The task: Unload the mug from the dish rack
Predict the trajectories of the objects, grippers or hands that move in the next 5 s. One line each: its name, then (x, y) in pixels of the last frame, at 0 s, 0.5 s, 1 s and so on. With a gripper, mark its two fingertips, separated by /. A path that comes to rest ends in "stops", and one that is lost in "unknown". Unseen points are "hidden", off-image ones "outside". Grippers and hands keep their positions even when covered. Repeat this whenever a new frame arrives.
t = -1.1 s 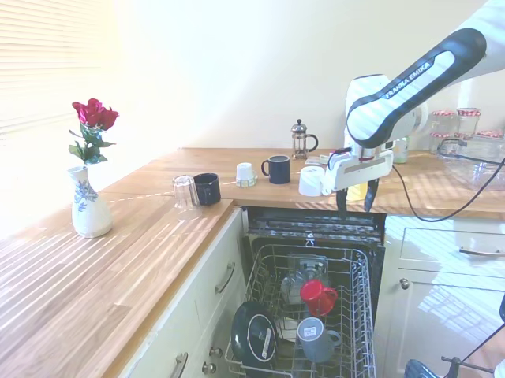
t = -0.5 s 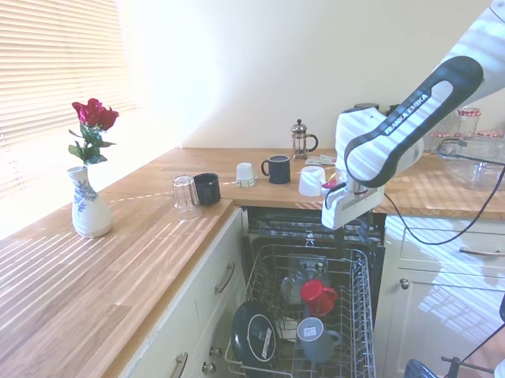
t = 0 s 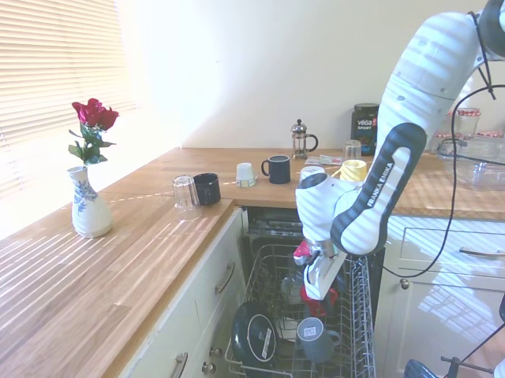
gray-blue mug: (317, 340) (317, 340) (316, 340) (315, 339) (312, 337) (311, 336) (310, 336) (309, 313) (306, 276) (304, 239) (302, 206)
gripper: (343, 289)/(332, 311) (328, 318)/(323, 342) (327, 326)/(326, 351) (329, 330)/(327, 354) (324, 334)/(323, 354) (327, 340)/(326, 348) (327, 344)/(327, 344) (321, 331)/(321, 332) (313, 294)/(313, 294) (323, 251)/(323, 251) (321, 214)/(321, 214)

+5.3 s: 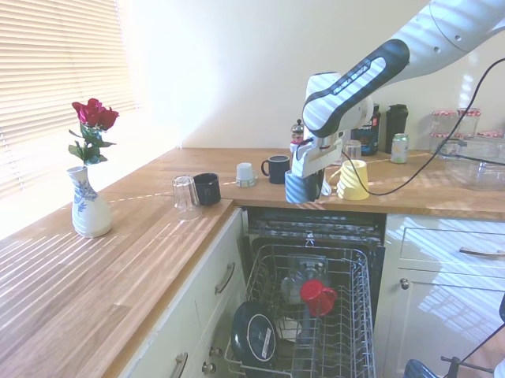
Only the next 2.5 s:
gray-blue mug: (301, 187) (294, 187) (290, 183) (286, 185) stops
gripper: (316, 199)/(316, 199) (307, 198)/(307, 198) (303, 193)/(303, 193) (299, 194)/(299, 194) (296, 192)/(296, 192) (297, 192)/(293, 194)

